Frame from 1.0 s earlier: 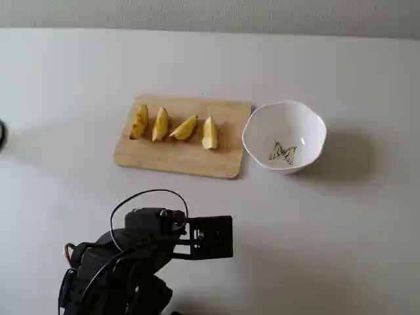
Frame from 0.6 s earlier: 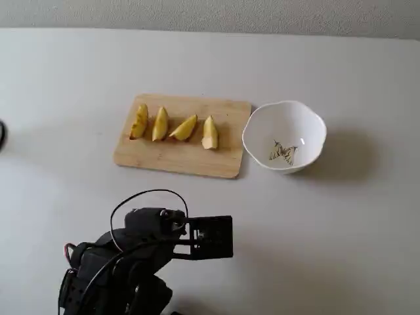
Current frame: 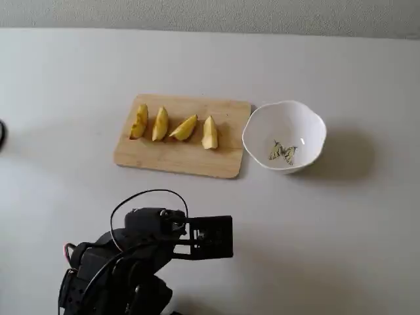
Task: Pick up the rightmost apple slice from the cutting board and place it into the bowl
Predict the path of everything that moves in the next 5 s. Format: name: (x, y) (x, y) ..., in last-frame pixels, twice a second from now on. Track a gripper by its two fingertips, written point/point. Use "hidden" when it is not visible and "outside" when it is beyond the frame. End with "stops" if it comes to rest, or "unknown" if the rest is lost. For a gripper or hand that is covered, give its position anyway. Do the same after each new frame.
red-skinned apple slice: (209, 133) (209, 133) (209, 133) (209, 133) (209, 133) (209, 133) (209, 133) (214, 134) (222, 131) (234, 111) (275, 114)
black robot gripper: (164, 231)/(156, 231) (164, 231)/(156, 231) (166, 233)/(159, 236) (180, 179)/(172, 185) (208, 145)/(192, 146) (224, 137)/(201, 133) (228, 139)/(203, 132) (223, 135)/(207, 132) (229, 132)/(214, 129) (240, 115)/(226, 108) (279, 118)/(266, 114)

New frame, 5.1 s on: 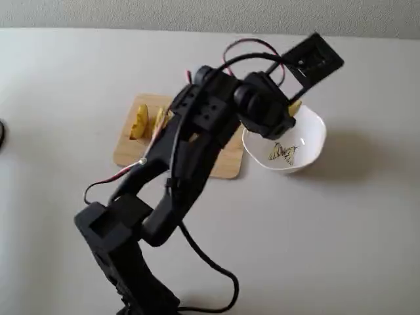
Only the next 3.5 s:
red-skinned apple slice: (284, 116) (279, 126) (275, 136) stops
black robot gripper: (288, 120)/(276, 116) (223, 112)/(213, 112) (159, 104)/(150, 108) (159, 196)/(151, 195) (172, 231)/(164, 230) (161, 232)/(154, 231) stops

